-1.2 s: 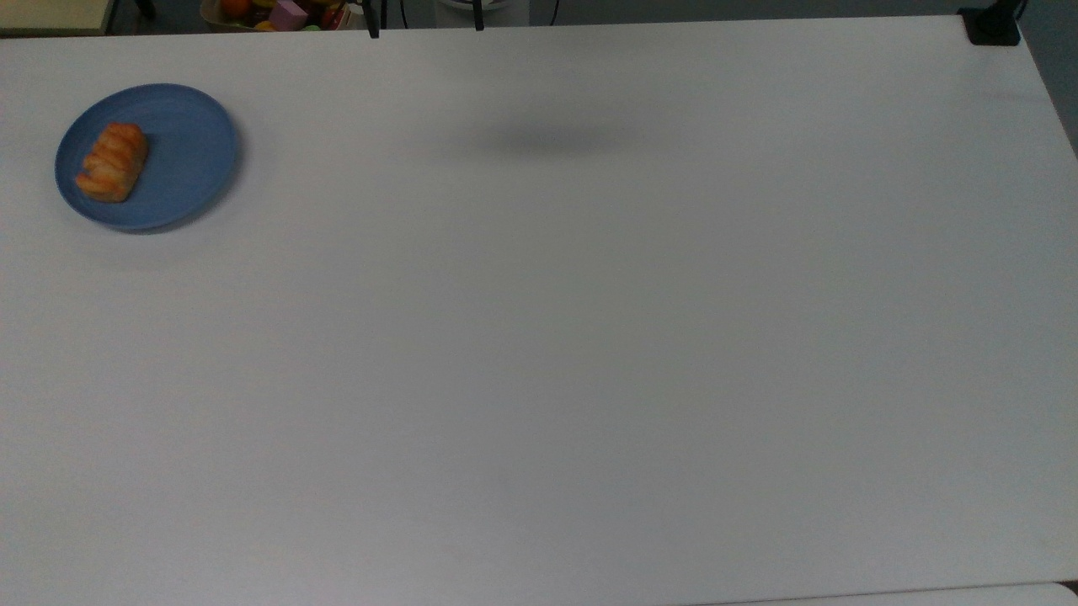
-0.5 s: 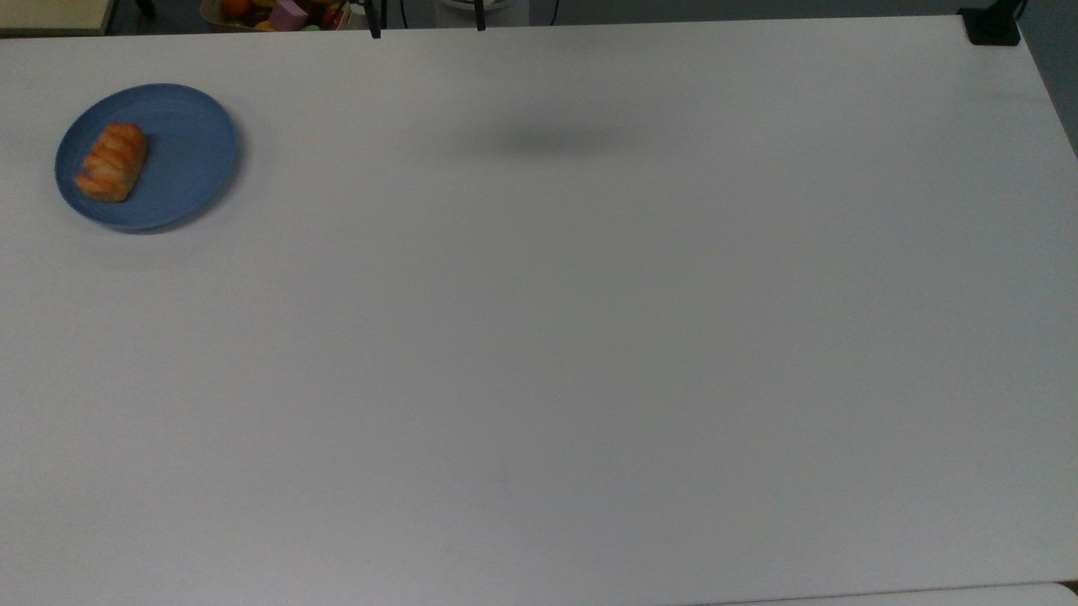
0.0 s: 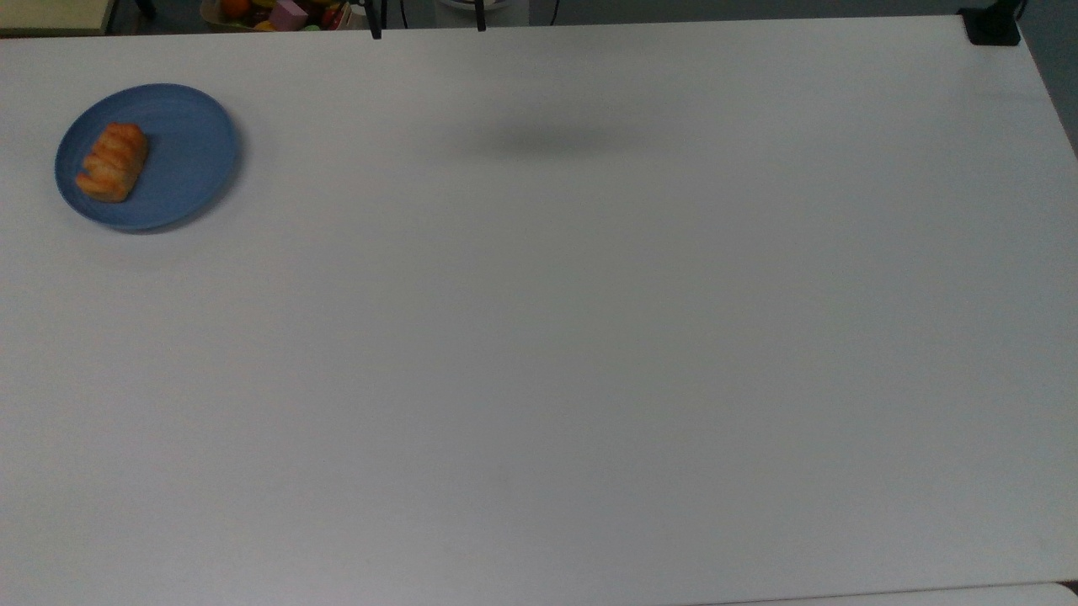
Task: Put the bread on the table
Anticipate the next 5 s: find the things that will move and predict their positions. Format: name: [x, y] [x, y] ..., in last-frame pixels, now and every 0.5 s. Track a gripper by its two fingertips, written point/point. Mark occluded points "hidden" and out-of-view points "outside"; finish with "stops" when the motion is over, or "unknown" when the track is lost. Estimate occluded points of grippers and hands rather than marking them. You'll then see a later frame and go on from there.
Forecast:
black two-finger gripper: [377, 37]/[482, 30] [355, 31]/[458, 18] [315, 25]/[418, 10] outside [18, 48]/[105, 57] [23, 108]/[101, 123] [54, 144]/[128, 157] [74, 154]/[131, 167] [94, 165]/[133, 177] stops

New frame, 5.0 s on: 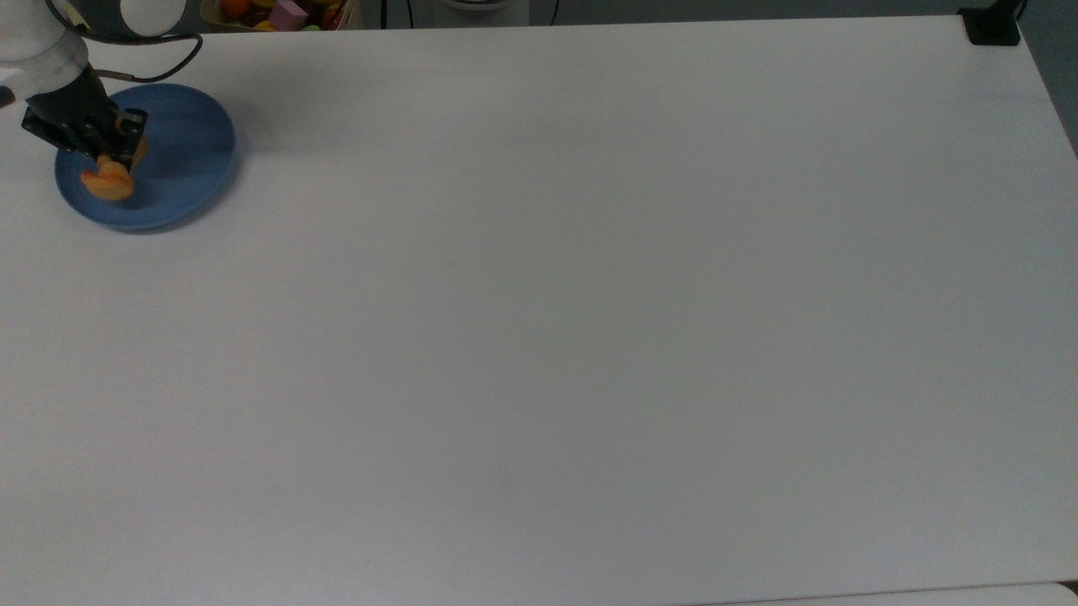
golden bread pastry: [114, 160] [194, 122] [374, 105] [587, 141] [731, 227] [773, 288] [771, 307] stops
black two-finger gripper: [93, 158]/[128, 170] [175, 123]/[209, 129] [357, 114]/[390, 105] [571, 154]/[601, 136] [718, 240]/[747, 224] [760, 300]/[791, 285] [754, 319]/[795, 306] [743, 323]/[803, 310] [708, 267]/[787, 257] [638, 153]/[736, 150] outside

